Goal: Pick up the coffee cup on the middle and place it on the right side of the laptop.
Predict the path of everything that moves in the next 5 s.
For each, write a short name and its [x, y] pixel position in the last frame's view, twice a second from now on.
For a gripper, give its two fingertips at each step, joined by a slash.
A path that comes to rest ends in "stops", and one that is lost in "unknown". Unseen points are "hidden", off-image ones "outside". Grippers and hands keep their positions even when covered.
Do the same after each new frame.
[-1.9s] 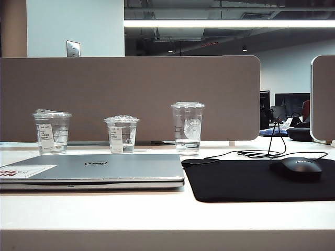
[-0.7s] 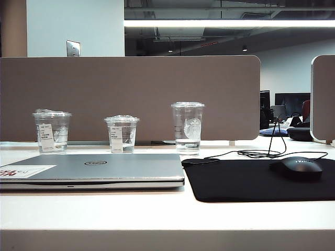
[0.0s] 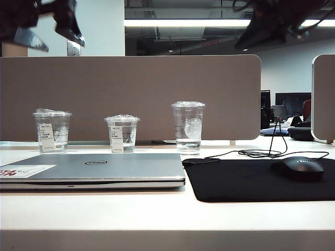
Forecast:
short clear lidded plastic cup with white label: [122, 134] [122, 134] [122, 134] [122, 134] [122, 134] [123, 133] [131, 107] [143, 59] [196, 53] [224, 92] [228, 134]
robot's left gripper: [50, 50]/[84, 45] [83, 118]/[112, 114] [103, 131]/[130, 128] [110, 147]/[136, 145] [109, 140]/[136, 139] [118, 139]/[134, 138] [124, 115]/[140, 113] [138, 68]/[154, 61] [200, 51]/[220, 39] [225, 115]/[248, 109] [222, 140]/[245, 135]
robot's right gripper: [238, 50]/[238, 50] [226, 66]/[226, 66] [223, 78]/[223, 78] [228, 83]/[228, 83] [231, 89]/[231, 89] [232, 91]/[232, 91] [237, 85]/[237, 85] [256, 59]/[256, 59] [270, 38]/[270, 38] [277, 33]/[277, 33] [280, 35]/[280, 35]

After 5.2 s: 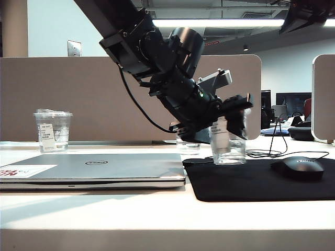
short clear lidded plastic cup with white label: [228, 135] [246, 143] stops
robot's left gripper: [220, 143]/[249, 137] [229, 163]/[275, 157] [215, 160]/[261, 159] [192, 95]/[237, 87] outside outside [10, 24]/[13, 23] [14, 52]/[16, 51] [5, 73]/[7, 73] outside outside
robot's right gripper: [281, 36]/[281, 36] [281, 36]/[281, 36] [282, 33]/[282, 33] [289, 26]/[289, 26] outside outside outside outside outside outside outside

